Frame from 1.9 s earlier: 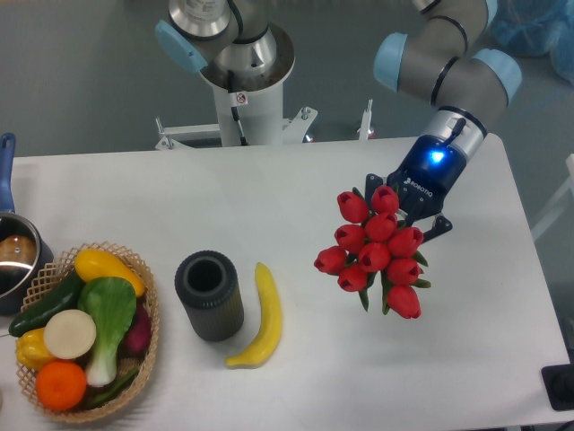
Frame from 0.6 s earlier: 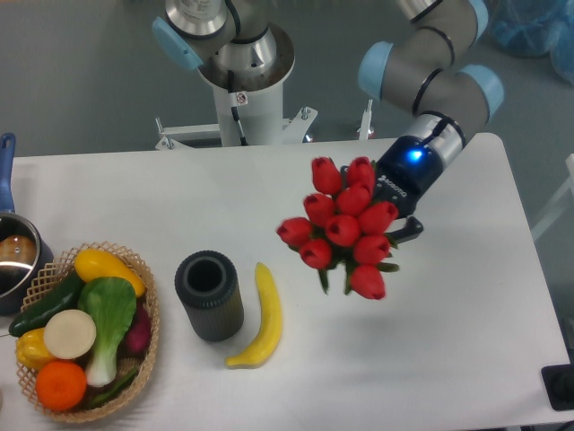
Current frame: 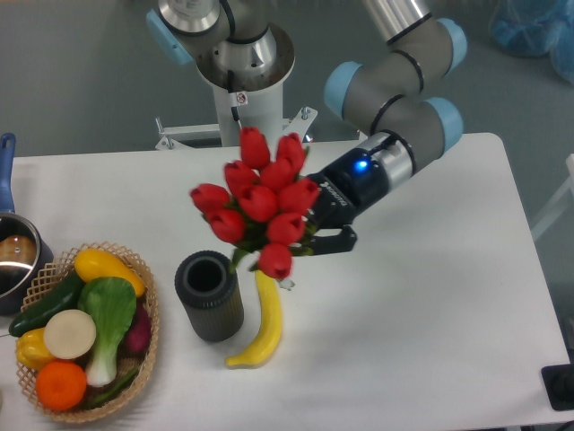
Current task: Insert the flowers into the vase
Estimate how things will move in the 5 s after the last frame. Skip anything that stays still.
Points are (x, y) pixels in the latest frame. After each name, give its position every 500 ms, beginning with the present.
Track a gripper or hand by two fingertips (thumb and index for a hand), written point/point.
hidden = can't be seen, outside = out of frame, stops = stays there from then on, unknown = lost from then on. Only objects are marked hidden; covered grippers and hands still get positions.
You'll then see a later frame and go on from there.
red tulip bouquet: (260, 210) (210, 188) (182, 177) (183, 179) (187, 186) (191, 196) (197, 207) (203, 217) (209, 222) (211, 232) (211, 236)
gripper: (267, 256)/(253, 239) (206, 234)/(194, 217) (186, 225)/(175, 208) (186, 226)/(175, 208) (186, 231)/(175, 214) (191, 242)/(180, 225) (196, 248)/(185, 230) (201, 256)/(190, 239) (206, 258)/(195, 241) (209, 268)/(197, 251) (209, 271)/(198, 254)

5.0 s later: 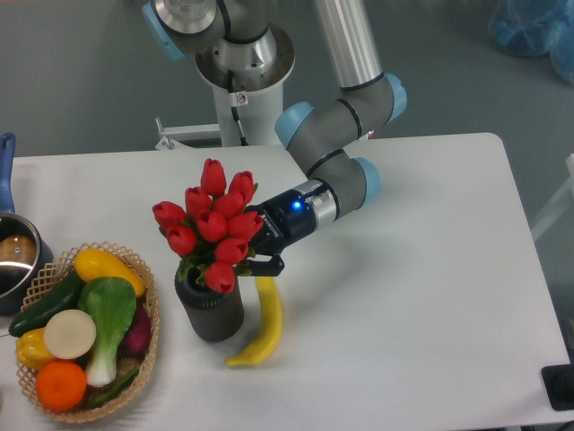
red tulip bouquet: (211, 236) (210, 240) (209, 244) (207, 246) (205, 251) (206, 248) (209, 253) (212, 255) (210, 258) (208, 264) (207, 264)
gripper: (209, 271)/(198, 254) (209, 274)/(197, 257) (209, 279)/(197, 262) (210, 280)/(198, 263) (212, 283)/(197, 262) (213, 284)/(197, 261) (215, 285)/(196, 259) (220, 289)/(195, 254) (228, 292)/(194, 247) (230, 291)/(195, 245) (238, 287)/(203, 244)

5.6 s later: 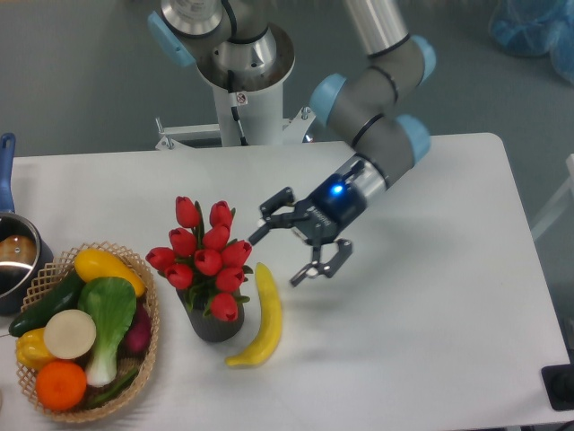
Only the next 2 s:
red tulip bouquet: (205, 265) (205, 265) (205, 265) (205, 268) (201, 289)
dark ribbed vase: (210, 296) (210, 296) (210, 296) (209, 299) (201, 317)
human hand: outside outside (196, 369)/(245, 325) (188, 332)/(243, 294) (184, 361)/(241, 315)
gripper: (293, 282)/(254, 244) (382, 249)/(333, 221) (453, 206)/(399, 188) (499, 167)/(450, 145) (506, 135)/(473, 105)

